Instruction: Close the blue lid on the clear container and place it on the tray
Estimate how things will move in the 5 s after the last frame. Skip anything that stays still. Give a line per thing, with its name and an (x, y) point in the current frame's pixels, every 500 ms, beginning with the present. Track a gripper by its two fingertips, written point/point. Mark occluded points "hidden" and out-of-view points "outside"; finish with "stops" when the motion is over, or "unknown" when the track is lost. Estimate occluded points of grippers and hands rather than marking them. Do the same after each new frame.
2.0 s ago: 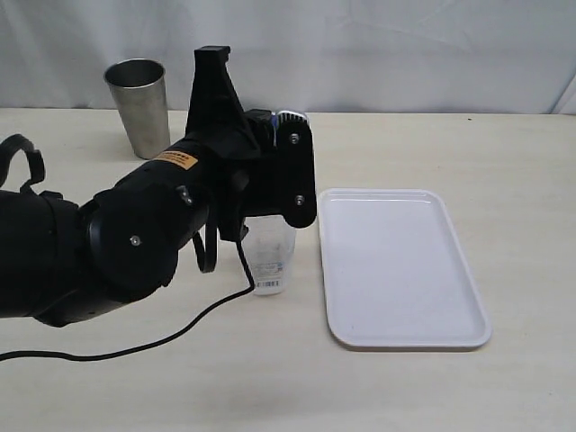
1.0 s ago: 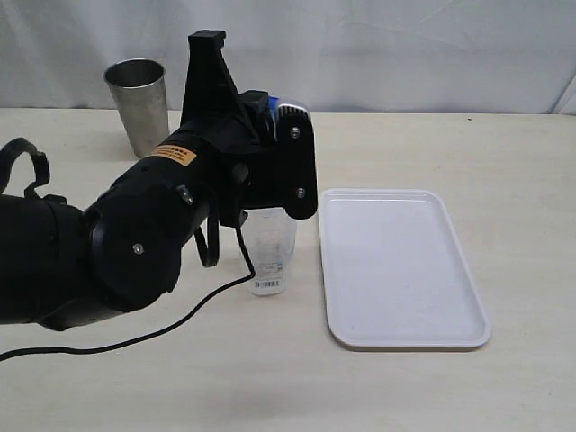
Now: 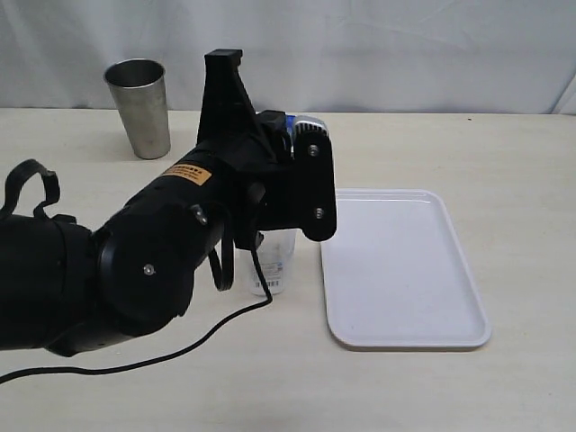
blue lid: (265, 129) (272, 145) (266, 154) (265, 163) (273, 172) (268, 171) (266, 172) (267, 175) stops
robot's left gripper: (280, 118)/(281, 121) (278, 131)/(278, 134) (274, 151)/(275, 154) (274, 180)/(274, 184) (283, 198)/(283, 201) (278, 197)/(278, 201) (279, 202)/(279, 205) (281, 201)/(281, 204) (280, 211)/(280, 214) (278, 210)/(278, 213) (273, 193)/(276, 234)

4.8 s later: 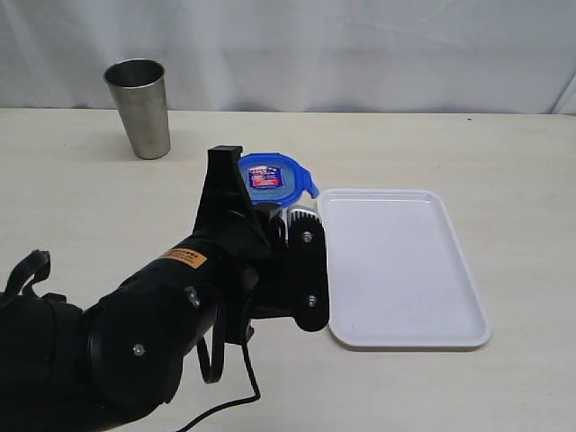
robot's left gripper: (275, 206)/(276, 220) (259, 185)/(267, 240) (230, 196)/(245, 249) (169, 180)/(181, 206) (154, 156)/(154, 156) (154, 71)/(154, 71) (177, 149)/(177, 149) (209, 177)/(209, 177) (211, 170)/(211, 170) (212, 175)/(212, 175) (212, 175)/(212, 175)
robot's right gripper: outside outside outside outside outside outside outside outside outside (525, 115)/(529, 115) (364, 166)/(366, 164)

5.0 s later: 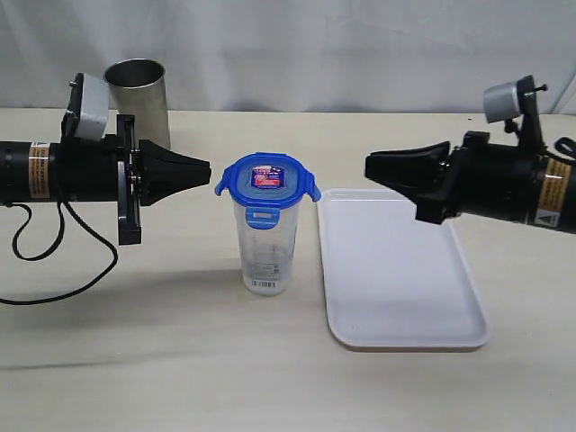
robot's left gripper: (212, 175)/(212, 175) (212, 175)/(212, 175) (212, 176)/(212, 176) (225, 186)/(225, 186) (224, 182)/(224, 182) (179, 176)/(179, 176) (196, 230)/(199, 242) (232, 216)/(250, 279) (270, 215)/(288, 283) (277, 211)/(296, 276) (279, 215)/(296, 280)
robot's right gripper: (364, 166)/(366, 164) (302, 200)/(304, 198) (320, 165)/(323, 163) (331, 186)/(334, 184) (331, 192)/(334, 190) (368, 173)/(371, 171) stops

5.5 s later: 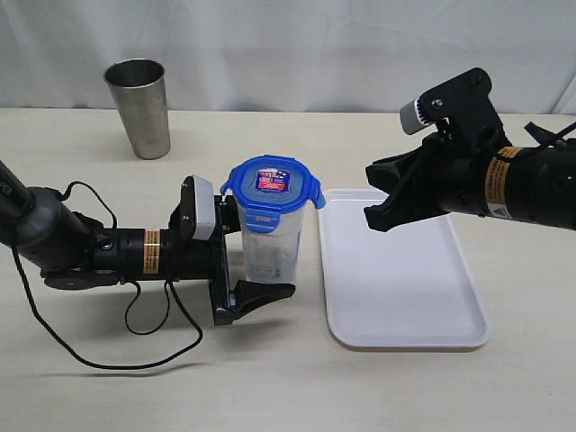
blue lid: (273, 184) (275, 185) (269, 173) (269, 173) (269, 173) (269, 173) (268, 171) (254, 170) (250, 169) (252, 169) (260, 168)
clear plastic container: (271, 238) (273, 239) (267, 225) (267, 225) (267, 225) (267, 225) (267, 224) (260, 220) (257, 219) (259, 219) (262, 220)
robot's left gripper: (282, 223)/(295, 289) (282, 223)/(294, 271) (273, 210)/(291, 253) stops
robot's right gripper: (371, 171)/(374, 169) (369, 172)/(376, 169) (291, 85)/(319, 91) (431, 56)/(472, 44) (311, 119)/(340, 124) (289, 166)/(319, 171) (286, 175)/(315, 181) (274, 179)/(295, 185) (268, 185)/(292, 194) (271, 178)/(303, 190) (282, 155)/(314, 160)

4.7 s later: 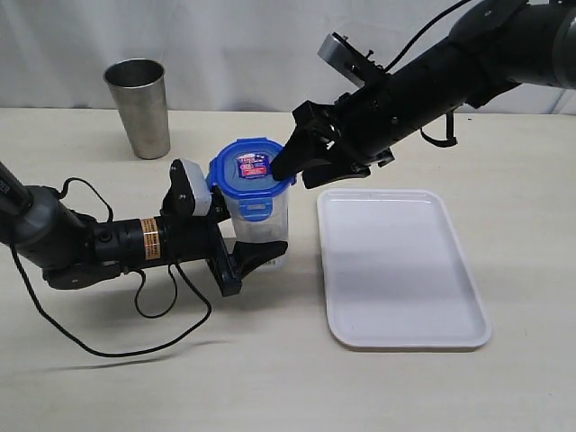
blue lid: (253, 168) (265, 168) (265, 168) (263, 168) (256, 164) (249, 160) (244, 158) (267, 196) (274, 215) (271, 222) (268, 223)
clear plastic container: (259, 219) (265, 221) (265, 221) (264, 221) (259, 218) (255, 215) (252, 213) (265, 227) (269, 233) stops
robot's left gripper: (270, 207)/(289, 249) (271, 208)/(289, 251) (271, 208)/(289, 251) (271, 208)/(289, 251) (267, 206)/(288, 245) (263, 202)/(285, 239) (262, 200)/(284, 239) (281, 208)/(291, 262) (287, 216)/(292, 272) stops
robot's right gripper: (272, 176)/(304, 186) (281, 133)/(310, 131) (264, 209)/(268, 171) (272, 209)/(274, 173) (266, 211)/(266, 175) (265, 207)/(263, 173) (258, 207)/(259, 167) (223, 150)/(245, 108) (276, 167)/(295, 138) (268, 203)/(282, 175) (264, 216)/(281, 193)

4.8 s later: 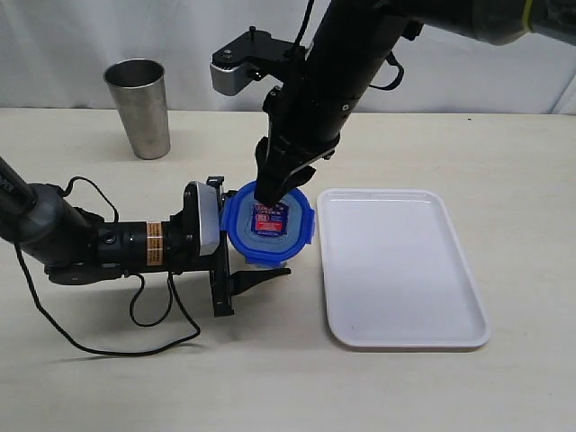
blue lid: (269, 221) (265, 227) (266, 198) (274, 184) (299, 184) (313, 183) (312, 182) (317, 184) (327, 191) (332, 195) (334, 196)
clear plastic container: (266, 235) (264, 237) (267, 229) (269, 223) (273, 221) (278, 220) (277, 220) (278, 220) (281, 221) stops
robot's left gripper: (286, 216)/(292, 272) (285, 216)/(290, 272) (279, 209)/(291, 260) (275, 207)/(290, 252) (275, 212)/(287, 258) stops
robot's right gripper: (264, 207)/(280, 183) (257, 229)/(274, 207) (273, 181)/(292, 159) (264, 177)/(280, 166) (326, 187)/(328, 185) (291, 150)/(310, 138) (261, 172)/(292, 152) (271, 173)/(301, 152) (277, 206)/(304, 183) (244, 160)/(273, 137) (301, 167)/(332, 152)

